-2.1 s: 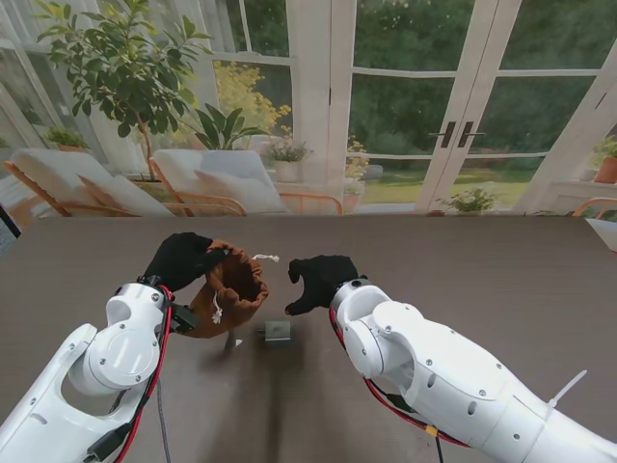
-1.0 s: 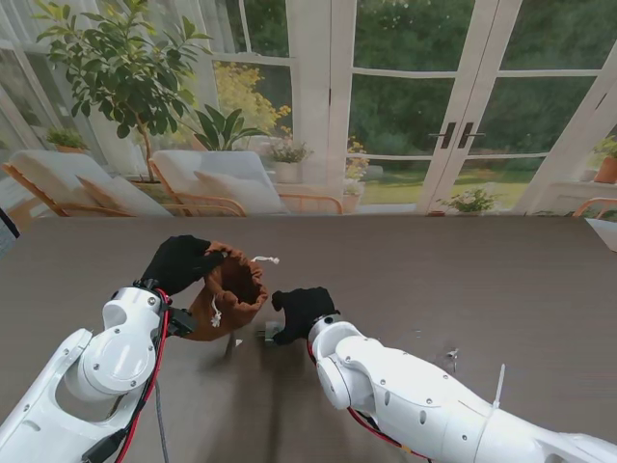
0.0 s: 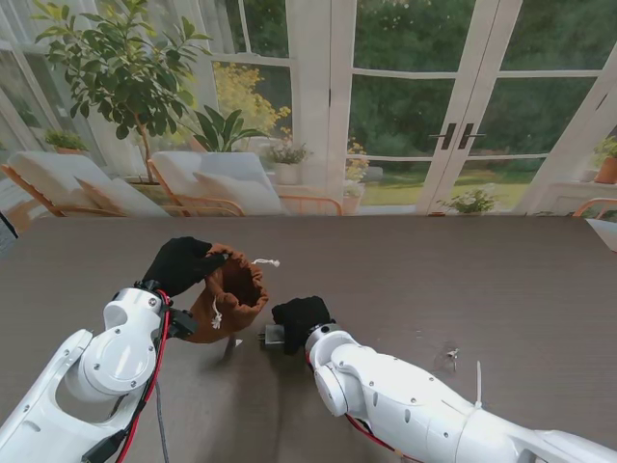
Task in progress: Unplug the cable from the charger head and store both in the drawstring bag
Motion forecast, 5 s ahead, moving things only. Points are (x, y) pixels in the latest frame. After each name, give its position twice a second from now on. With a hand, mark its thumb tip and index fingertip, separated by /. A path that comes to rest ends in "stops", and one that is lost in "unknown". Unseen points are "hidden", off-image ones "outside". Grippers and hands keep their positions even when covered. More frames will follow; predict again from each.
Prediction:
brown drawstring bag: (226, 297) (226, 298) (225, 299) (225, 301) (229, 301) (240, 298) (251, 296) (260, 295) (265, 294) stops
white charger head: (276, 335) (272, 335) (279, 331) (287, 327) (305, 296) (310, 264) (297, 269) (291, 276) (286, 280) stops
left hand: (227, 257)/(216, 249) (228, 257)/(216, 249) (227, 258)/(216, 250) (227, 258)/(216, 251) (230, 259)/(220, 251) (245, 257)/(234, 250) (258, 255)/(247, 249) (268, 255)/(258, 247) (276, 255)/(265, 247) (277, 256)/(269, 248) (278, 258)/(271, 249)
right hand: (285, 350)/(278, 321) (283, 349)/(275, 320) (288, 345)/(283, 317) (294, 341)/(292, 314) (312, 312)/(311, 281) (318, 282)/(318, 248) (305, 287)/(303, 252) (299, 293)/(292, 257) (293, 297)/(285, 262) (291, 299)/(280, 264) (292, 300)/(279, 264)

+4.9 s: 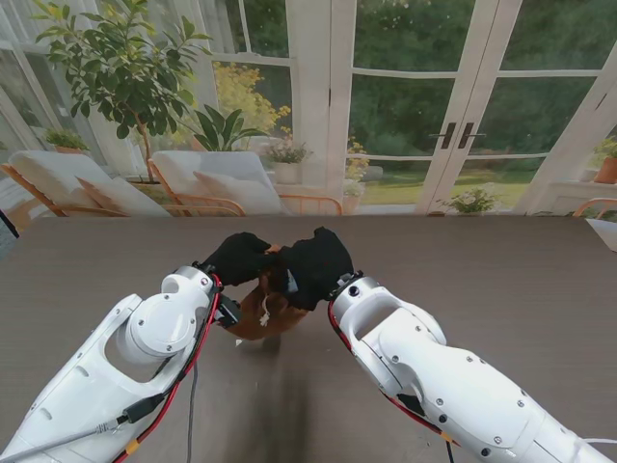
right hand: (292, 300)/(280, 264) (292, 300)/(278, 263) (294, 295)/(285, 252) (297, 288)/(295, 237) (310, 284)/(312, 248) (317, 294)/(324, 269) (313, 298)/(317, 276) (308, 303)/(309, 283) (310, 294)/(309, 280) (309, 287)/(310, 279) (304, 295)/(302, 285)

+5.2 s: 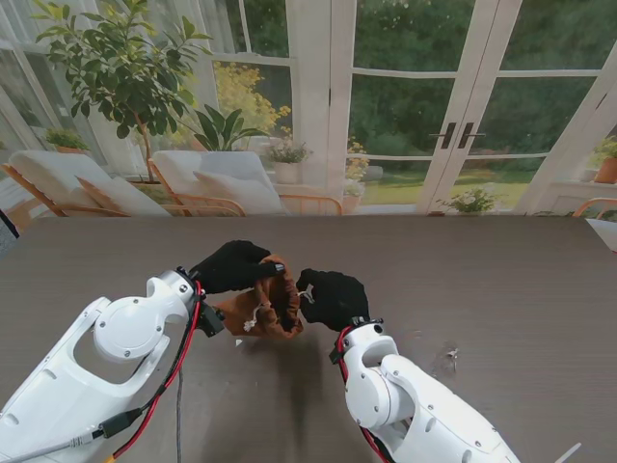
brown drawstring bag: (263, 302) (266, 303) (267, 304) (267, 305) (264, 308) (263, 310) (264, 312) stops
left hand: (282, 268)/(271, 257) (282, 269)/(271, 257) (282, 270)/(270, 259) (281, 273)/(269, 261) (279, 275)/(267, 264) (279, 277)/(267, 265) stops
right hand: (302, 298)/(300, 287) (304, 293)/(305, 284) (305, 287)/(307, 278) (305, 284)/(308, 273) (303, 288)/(305, 277) (299, 291)/(295, 279) (301, 293)/(295, 279) (302, 296)/(295, 278) stops

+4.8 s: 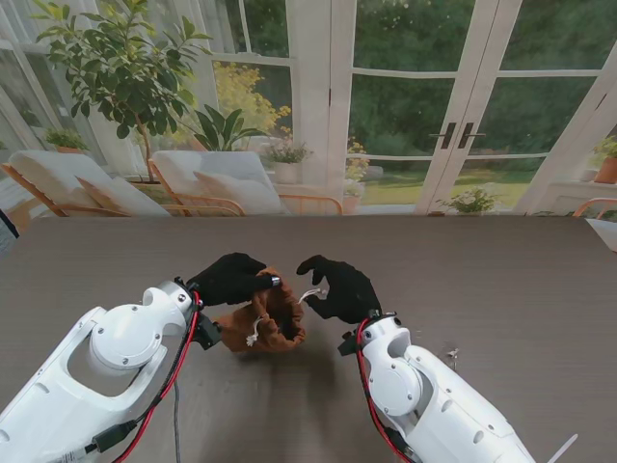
right hand: (307, 298)/(298, 272) (305, 299)/(302, 291) (305, 299)/(303, 293) (304, 300)/(303, 293) (306, 299)/(305, 291) (307, 297)/(309, 287) (306, 300)/(303, 287) (305, 299)/(301, 291) (305, 302)/(301, 291) (308, 302)/(304, 287) (310, 302)/(310, 292)

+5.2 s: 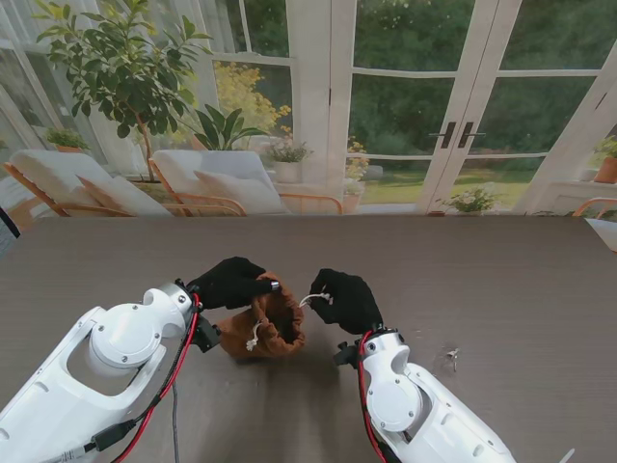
right hand: (310, 302)/(312, 294) (308, 302)/(312, 294) (308, 297)/(314, 288) (310, 286)/(316, 278) (311, 276)/(318, 268) (311, 275)/(317, 265) (310, 276)/(313, 263) (310, 277)/(312, 263) (306, 279)/(308, 259) (306, 284)/(300, 255) (305, 285)/(290, 264)

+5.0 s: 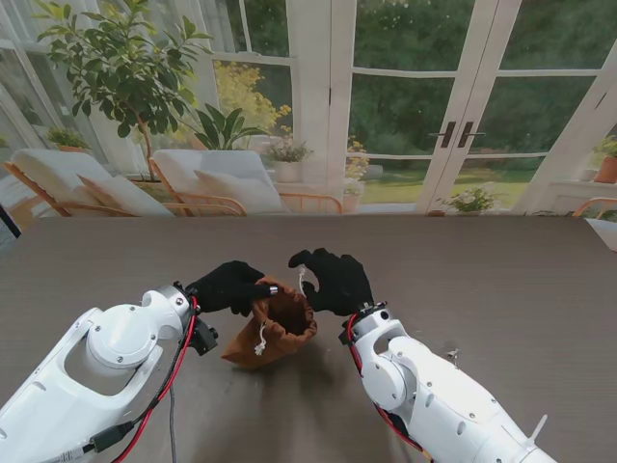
brown drawstring bag: (273, 322) (271, 322) (271, 321) (270, 319) (269, 317) (270, 316) (271, 316) (270, 317) (270, 317) (276, 314) (281, 310)
left hand: (277, 290)/(265, 279) (276, 289)/(264, 277) (275, 287)/(263, 276) (274, 285)/(263, 273) (273, 283)/(262, 272) (272, 282)/(261, 271) (272, 282)/(260, 271) (272, 282)/(261, 271) (273, 282)/(261, 270) stops
right hand: (305, 285)/(290, 264) (309, 286)/(306, 274) (315, 282)/(318, 272) (313, 283)/(317, 272) (311, 287)/(308, 274) (312, 287)/(310, 276) (315, 285)/(317, 277) (316, 283)/(319, 275) (316, 280)/(320, 273) (319, 274)/(322, 267) (320, 269)/(323, 262)

